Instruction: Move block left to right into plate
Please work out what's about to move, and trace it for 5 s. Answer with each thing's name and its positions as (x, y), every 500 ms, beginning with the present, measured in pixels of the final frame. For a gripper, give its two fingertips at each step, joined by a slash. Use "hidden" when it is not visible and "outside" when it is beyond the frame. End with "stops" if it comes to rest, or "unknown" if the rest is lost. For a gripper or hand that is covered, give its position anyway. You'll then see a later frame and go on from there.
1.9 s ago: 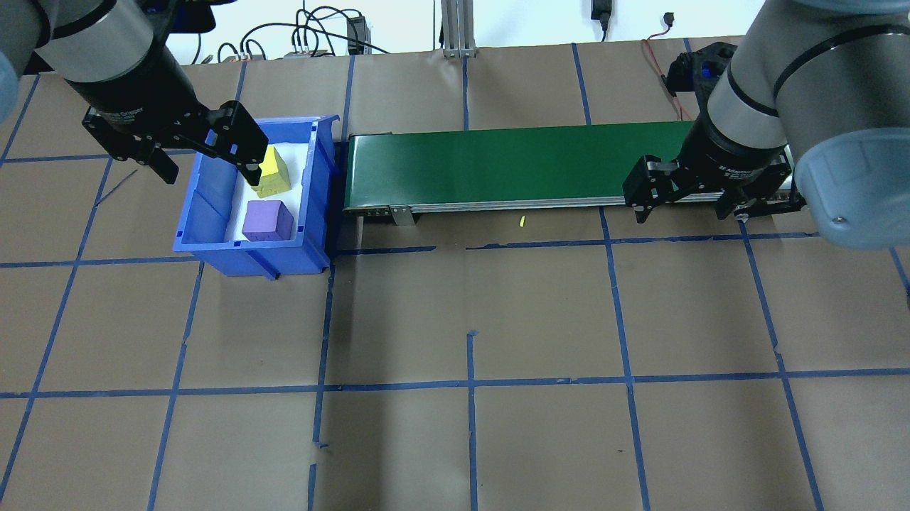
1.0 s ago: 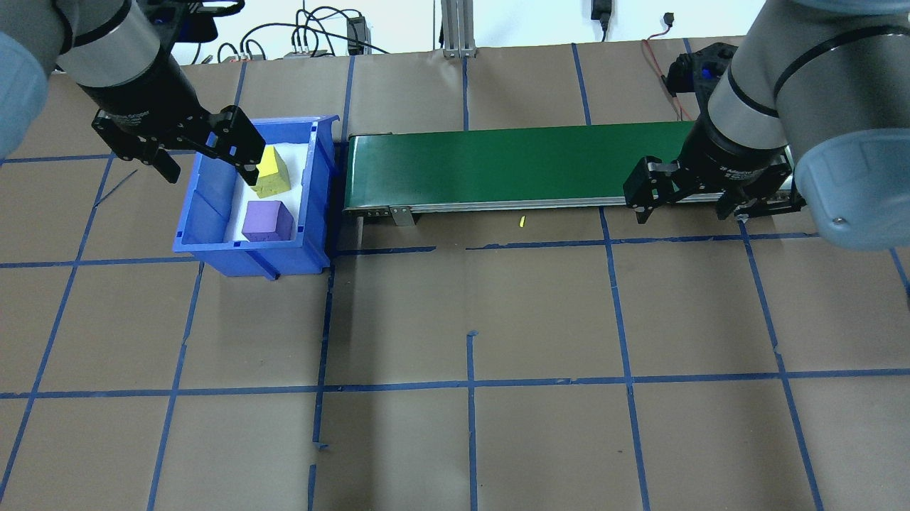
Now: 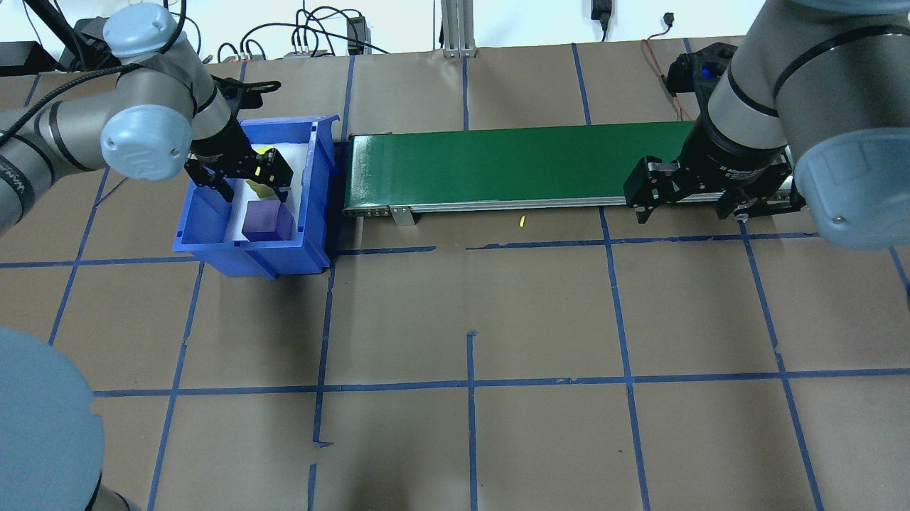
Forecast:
purple block: (267, 220) (266, 217) (255, 200) (269, 159) (353, 149) (391, 157) (408, 161) (426, 160) (444, 159) (464, 159) (482, 158)
robot's left gripper: (234, 197)/(280, 198) (261, 216)/(275, 217) (250, 200)/(265, 200) (255, 150)/(271, 149) (354, 131)/(374, 130) (365, 149)/(415, 147) (341, 124)/(396, 123) (256, 134)/(310, 127) (249, 159)/(297, 147) (245, 162)/(292, 150) (249, 173)/(281, 165)
robot's right gripper: (643, 215)/(718, 212) (643, 215)/(718, 212) (643, 215)/(718, 212) (644, 216)/(718, 212) (642, 216)/(716, 212) (637, 221)/(709, 217) (596, 192)/(660, 194) (552, 138)/(610, 149) (519, 118)/(569, 133) (507, 128)/(555, 145) (506, 135)/(553, 150)

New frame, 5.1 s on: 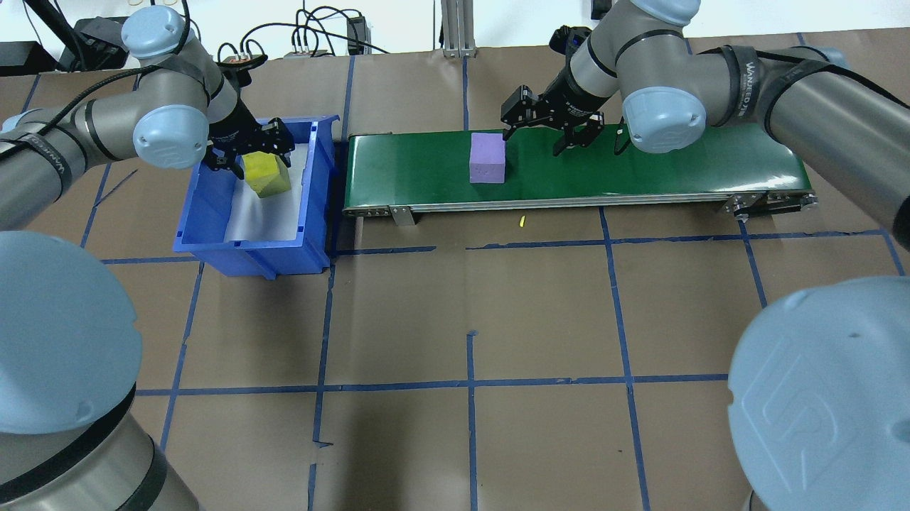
purple block: (488, 158) (508, 158) (528, 158) (553, 151) (636, 147) (822, 174) hidden hidden hidden hidden hidden
yellow block: (266, 172) (265, 167) (259, 146) (301, 139) (338, 146) (361, 150) (379, 158) (394, 160) (412, 159) (430, 158) (449, 158)
robot's left gripper: (254, 174)/(279, 168) (254, 167)/(276, 162) (249, 145)/(271, 141) (293, 131)/(317, 129) (327, 142)/(350, 141) (355, 147)/(379, 146) (352, 155)/(402, 152) (342, 136)/(396, 132) (272, 149)/(341, 144) (200, 173)/(278, 169) (181, 177)/(258, 179)
robot's right gripper: (506, 136)/(553, 151) (505, 137)/(552, 152) (505, 143)/(551, 157) (525, 163)/(542, 168) (603, 140)/(622, 138) (825, 163)/(843, 152) outside outside outside (895, 230)/outside (745, 166)/(797, 158)

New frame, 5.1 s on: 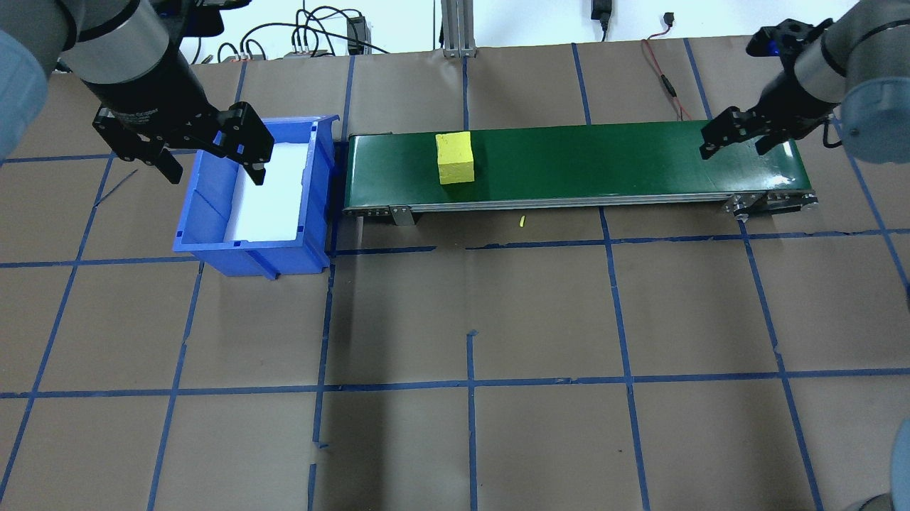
yellow block: (455, 158) (474, 157) (493, 156) (512, 155) (533, 155) (552, 154) (572, 153) (597, 150) (626, 146) (744, 139) hidden
robot's right gripper: (709, 154)/(762, 150) (612, 113)/(663, 122) (578, 110)/(627, 123) (572, 118)/(619, 132) (568, 125)/(615, 142) (564, 131)/(611, 148) (564, 132)/(610, 149) (573, 148)/(597, 156) (615, 153)/(630, 153) (776, 158)/(785, 155) outside

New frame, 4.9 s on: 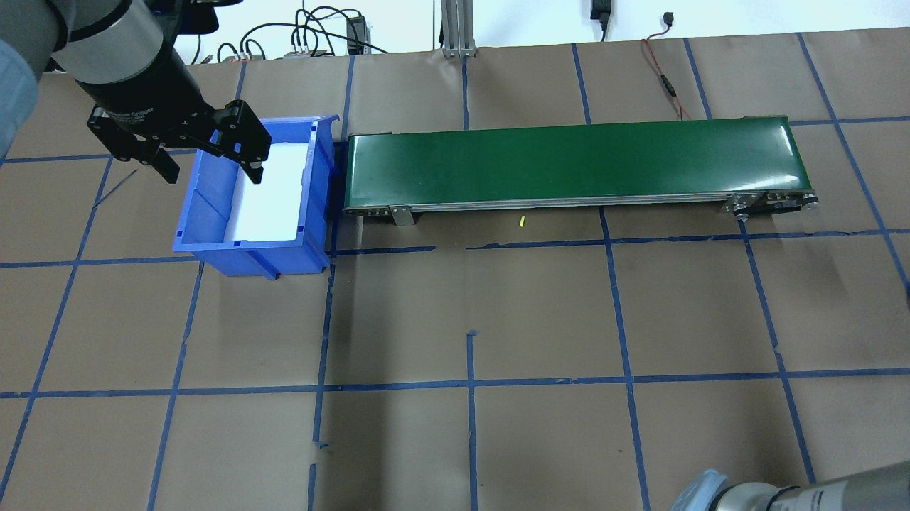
robot's right gripper: outside outside outside outside outside (796, 191)/(864, 191) (667, 162)/(742, 168) (600, 178)/(674, 183) (603, 174)/(678, 176) (615, 175)/(689, 177) (620, 174)/(695, 175)

